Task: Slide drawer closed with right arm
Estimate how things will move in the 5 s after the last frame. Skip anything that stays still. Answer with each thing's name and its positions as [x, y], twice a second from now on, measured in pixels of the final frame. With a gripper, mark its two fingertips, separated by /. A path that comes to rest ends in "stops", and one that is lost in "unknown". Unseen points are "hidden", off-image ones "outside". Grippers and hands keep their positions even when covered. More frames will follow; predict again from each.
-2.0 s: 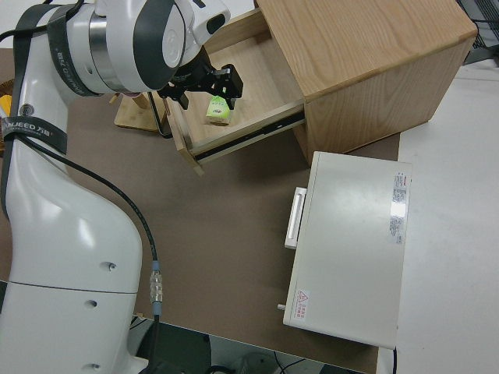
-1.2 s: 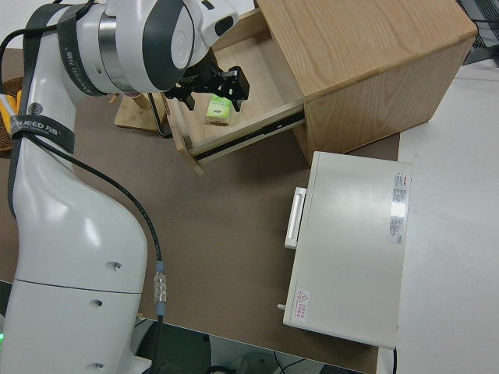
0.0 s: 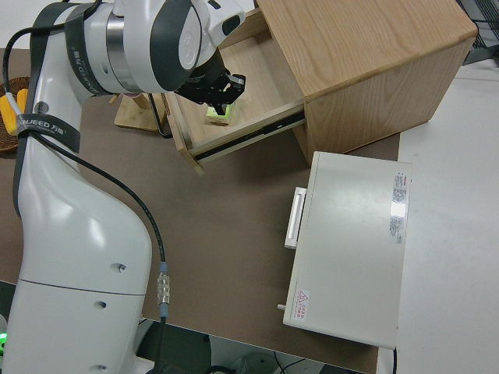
wooden drawer with black handle: [228, 88] [228, 88] [228, 88] [228, 88] [228, 88] [228, 88] [228, 88] [228, 88] [228, 88] [236, 85] [250, 79]
small green carton: [221, 107] [221, 107] [221, 107] [221, 107] [221, 107] [221, 107] [221, 107] [221, 107] [221, 107] [229, 103] [243, 97]
black robot gripper: [220, 115]/[224, 115] [190, 113]/[194, 112] [160, 111]/[164, 110] [135, 111]/[139, 109] [130, 119]/[134, 116] [125, 126]/[129, 123] [126, 129]/[130, 126] [137, 126]/[141, 123] [146, 127]/[150, 124] [160, 121]/[163, 118] [176, 112]/[179, 109]

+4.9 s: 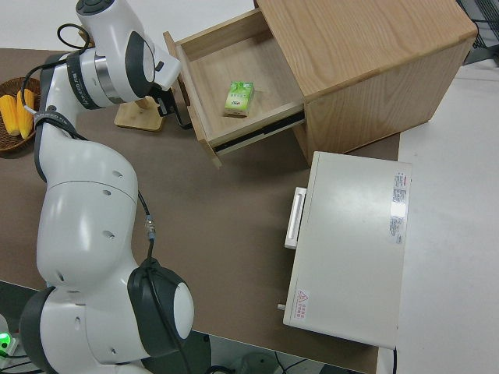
wooden drawer with black handle: [246, 80] [260, 74] [275, 68] [294, 60] [311, 52] [322, 48] [332, 44] stops
small green carton: [239, 99] [255, 93] [270, 87] [288, 79] [304, 72] hidden hidden hidden hidden hidden hidden
black robot gripper: [172, 114]/[175, 111] [187, 106]/[190, 103] [202, 98]/[205, 95] [222, 95]/[225, 92] [241, 92]/[244, 89] [255, 91]/[258, 88] [267, 90]/[270, 87] [267, 90]/[270, 87] [266, 90]/[269, 87] [239, 91]/[243, 86] [211, 105]/[215, 101]

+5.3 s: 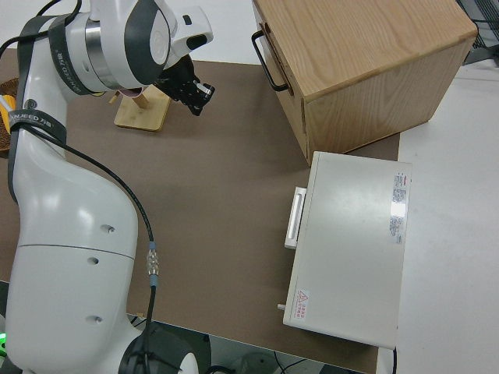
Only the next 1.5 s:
black robot gripper: [196, 115]/[200, 113] [216, 130]/[220, 130] [208, 124]/[231, 126] [197, 117]/[242, 121]

